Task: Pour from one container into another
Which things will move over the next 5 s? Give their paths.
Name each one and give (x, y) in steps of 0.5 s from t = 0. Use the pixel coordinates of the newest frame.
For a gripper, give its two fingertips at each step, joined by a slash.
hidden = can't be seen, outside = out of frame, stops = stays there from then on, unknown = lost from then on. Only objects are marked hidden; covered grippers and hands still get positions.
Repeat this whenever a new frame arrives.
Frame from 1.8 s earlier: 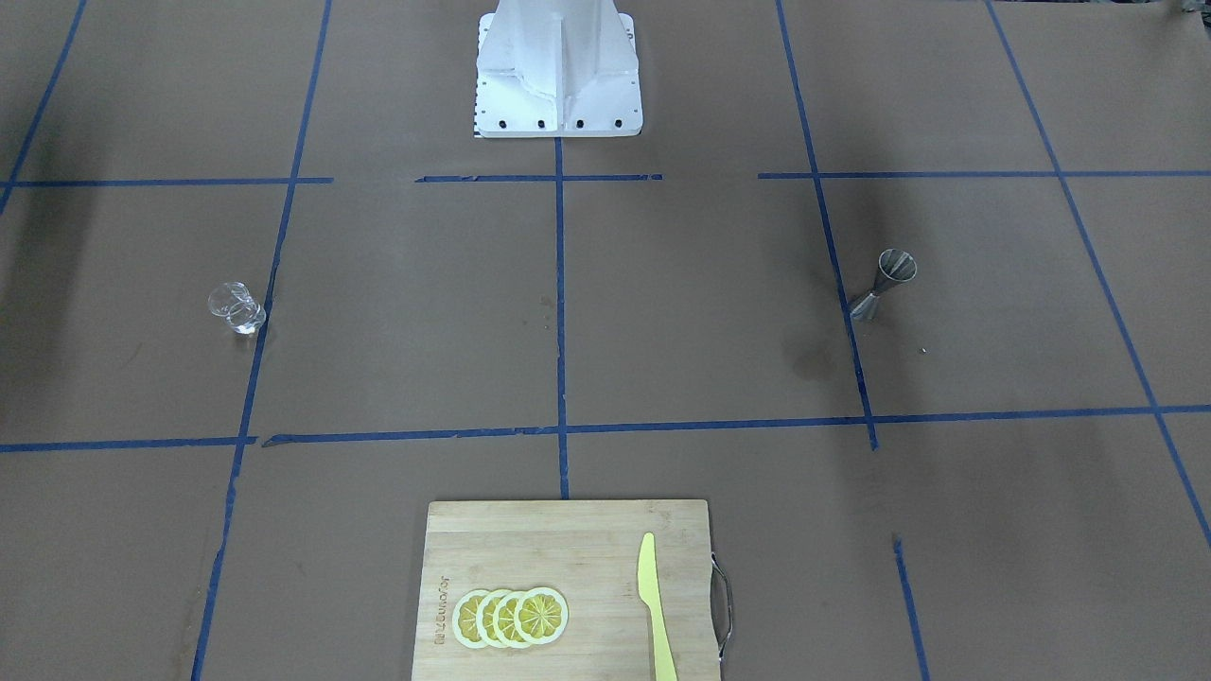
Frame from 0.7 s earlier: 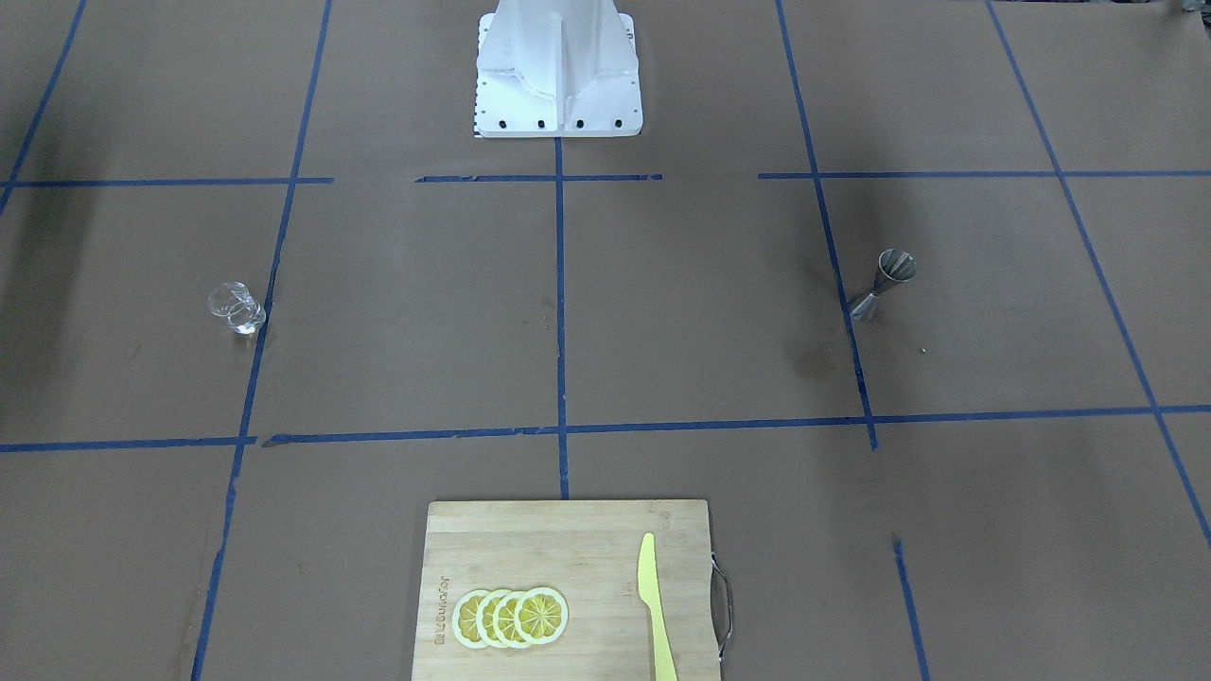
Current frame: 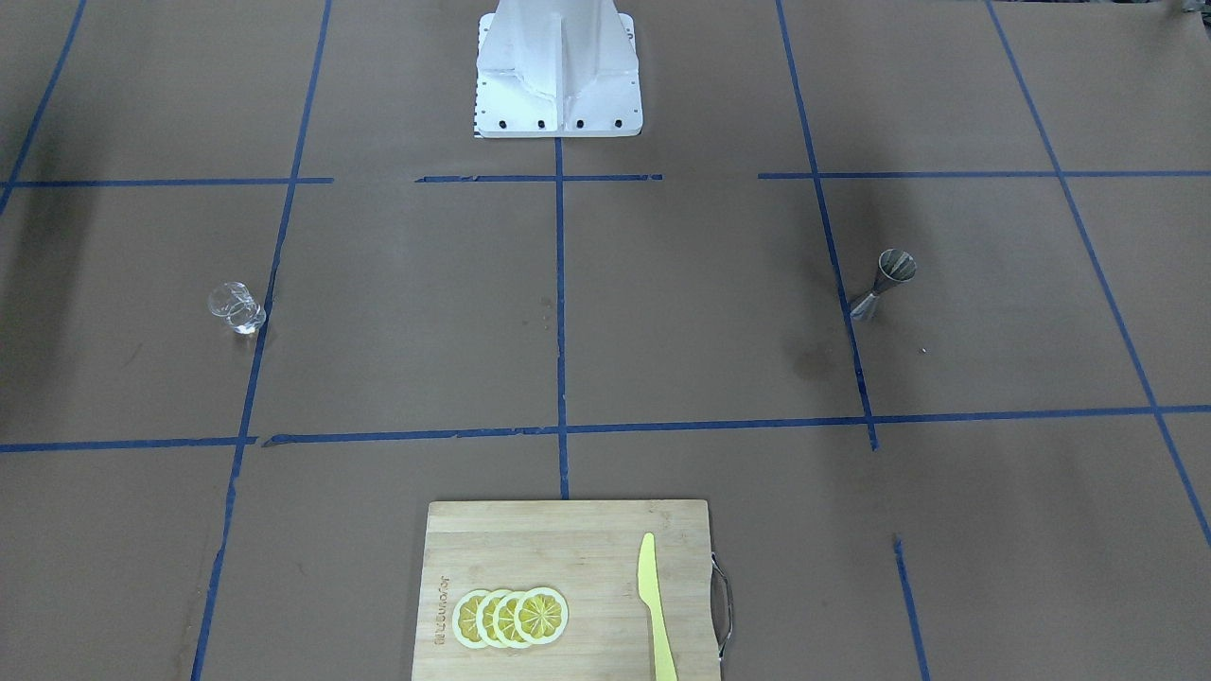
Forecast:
robot's left gripper: outside (1190, 303)/(1121, 287) (1068, 320)/(1002, 307) (992, 289)/(924, 279) (946, 264)/(881, 262) (941, 248)/(875, 249) (943, 254)/(879, 256) (926, 262)/(864, 264) (908, 276)/(847, 279) (904, 286)/(845, 287) (907, 290)/(850, 290)

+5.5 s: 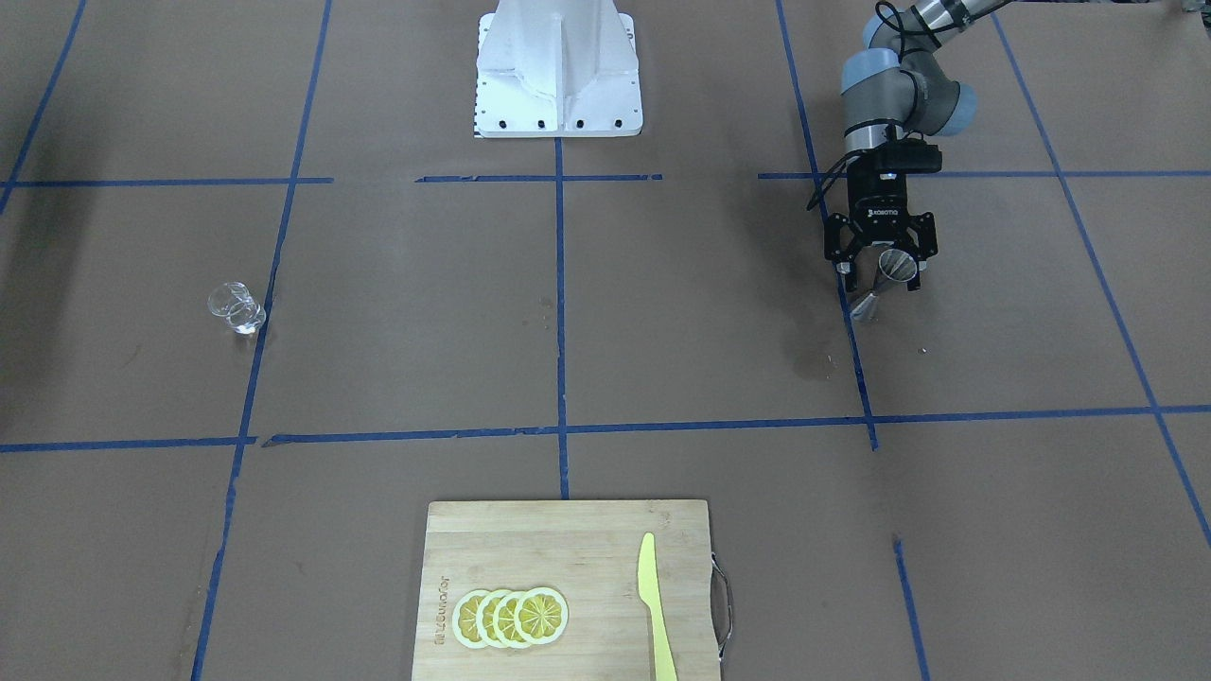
steel jigger: (884, 284) (884, 284) (884, 284) (882, 284) (880, 284) (877, 282) (874, 281) (866, 279) (834, 273) (801, 267) (772, 262)
robot's left gripper: (912, 293)/(854, 294) (915, 297)/(857, 299) (907, 302)/(855, 304) (904, 305)/(859, 306) (886, 309)/(865, 310) (881, 310)/(868, 310) (882, 309)/(868, 309) (863, 304)/(848, 303) (841, 300)/(826, 299) (798, 297)/(783, 295) (770, 292)/(755, 289)
robot's right gripper: outside outside outside outside outside outside outside outside outside (82, 263)/(18, 295) (167, 248)/(104, 275)

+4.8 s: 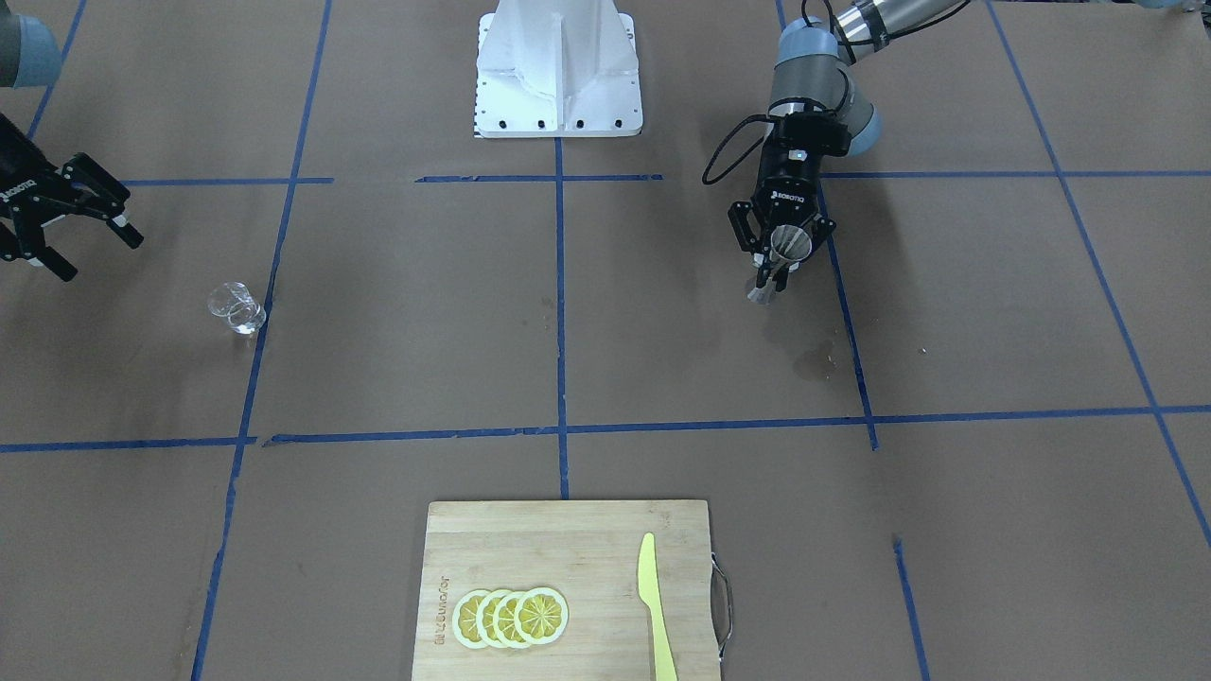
steel jigger: (780, 263) (757, 262) (747, 261) (746, 262) (745, 263) (745, 263) (745, 263) (745, 263) (745, 263) (740, 260) (732, 257)
robot's left gripper: (779, 293)/(763, 290) (754, 291)/(738, 288) (747, 292)/(732, 289) stops
robot's right gripper: (137, 249)/(74, 279) (226, 247)/(163, 269) (267, 245)/(197, 257) (290, 267)/(222, 274) (274, 294)/(207, 298) (273, 315)/(206, 317) (272, 319)/(206, 320) (276, 322)/(214, 323) (264, 329)/(226, 330) (260, 330)/(223, 330) (270, 317)/(231, 319)

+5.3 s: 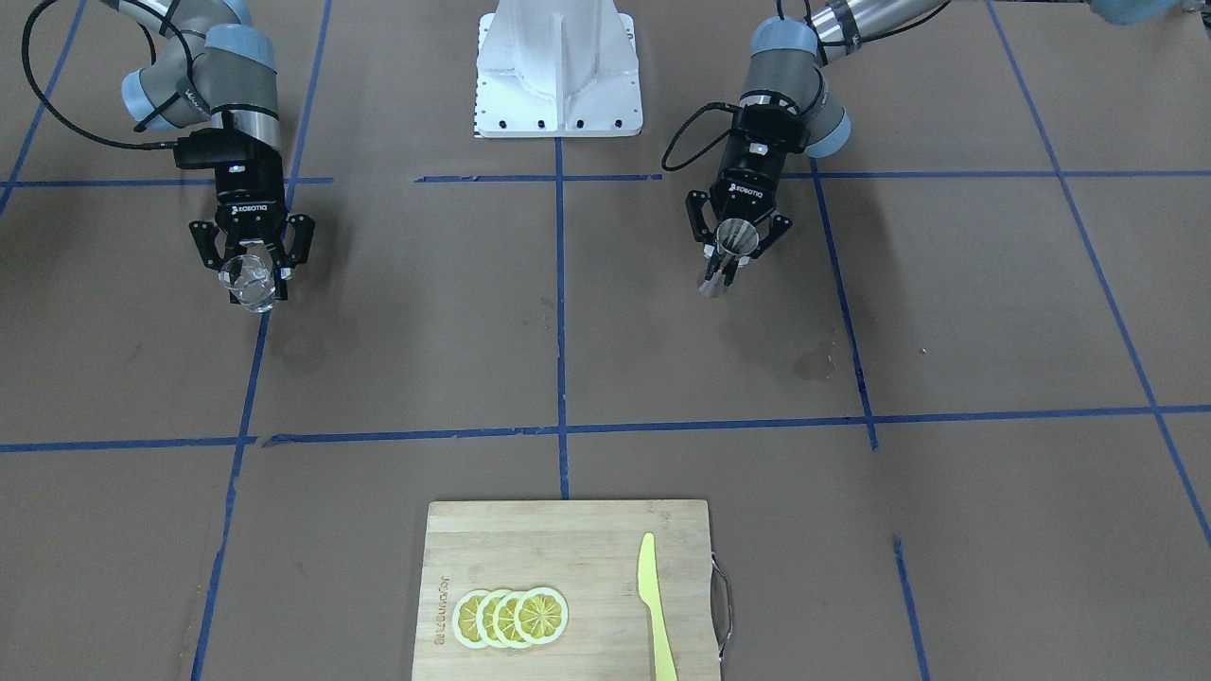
steel jigger: (729, 255) (686, 245) (643, 234) (614, 221) (599, 214) (598, 212) (592, 215) (576, 218) (560, 221) (551, 222) (545, 223)
small clear glass cup: (250, 282) (311, 245) (372, 208) (444, 166) (479, 147) (488, 144) (485, 145) (483, 148) (481, 151) (485, 156) (491, 162)
robot's left gripper: (727, 287)/(712, 282) (670, 275)/(656, 269) (638, 266)/(624, 259) (612, 251)/(599, 244) (590, 244)/(578, 236) (594, 243)/(582, 236) (596, 244)/(583, 237) (570, 238)/(558, 231) (553, 249)/(542, 241) (541, 256)/(529, 248) (537, 254)/(525, 245)
robot's right gripper: (278, 306)/(238, 309) (314, 277)/(274, 282) (403, 228)/(365, 238) (478, 181)/(440, 193) (518, 165)/(479, 176) (519, 165)/(480, 176) (517, 165)/(478, 176) (511, 172)/(470, 182) (507, 178)/(466, 185) (510, 181)/(469, 186) (513, 193)/(471, 195)

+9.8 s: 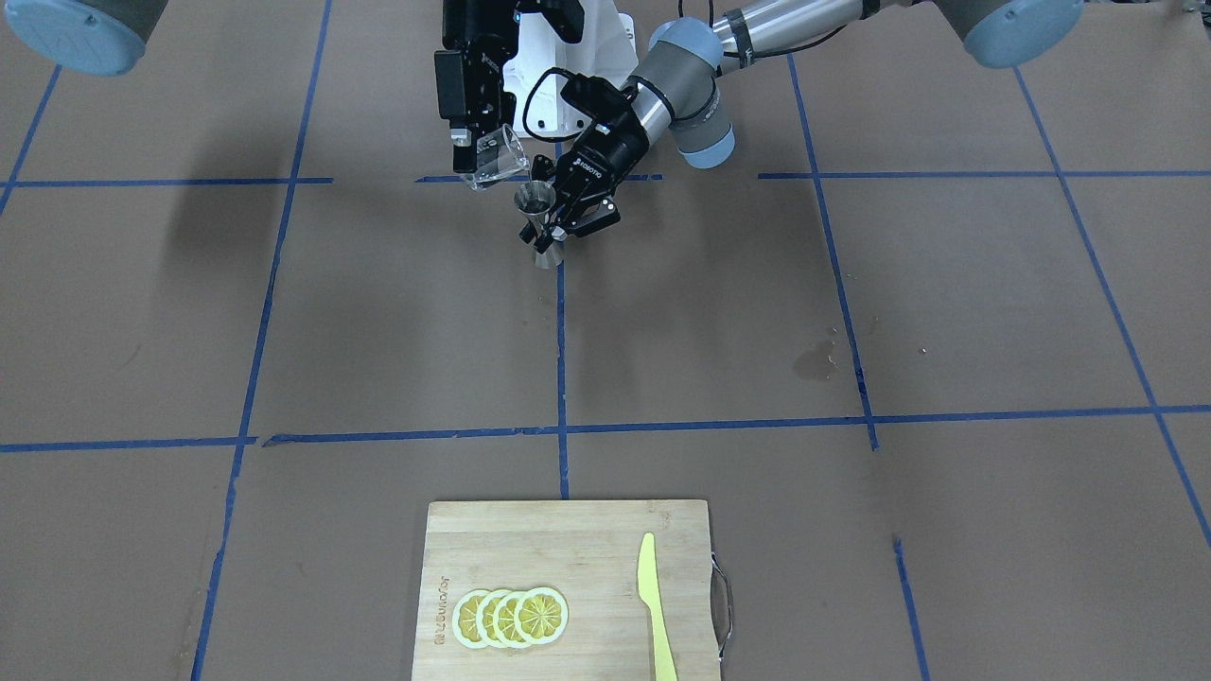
steel jigger: (541, 223) (541, 222) (541, 220) (566, 219) (621, 218) (736, 236) (869, 261) (929, 260) (989, 259) (1003, 269) (1003, 282)
small clear glass cup: (500, 157) (503, 153) (506, 150) (490, 148) (451, 149) (419, 167) (390, 189) stops
robot's left gripper: (534, 252)/(523, 243) (535, 252)/(523, 244) (534, 251)/(523, 243) (544, 247)/(532, 239) (620, 247)/(607, 239) (740, 280)/(725, 273) (870, 292)/(853, 287) (971, 283)/(954, 279) (998, 289)/(981, 286) (1009, 299)/(992, 296) (999, 310)/(984, 307)
robot's right gripper: (487, 185)/(466, 176) (490, 184)/(466, 175) (511, 178)/(475, 172) (513, 170)/(468, 170) (464, 181)/(415, 181) (422, 211)/(371, 210) (411, 218)/(360, 217) stops

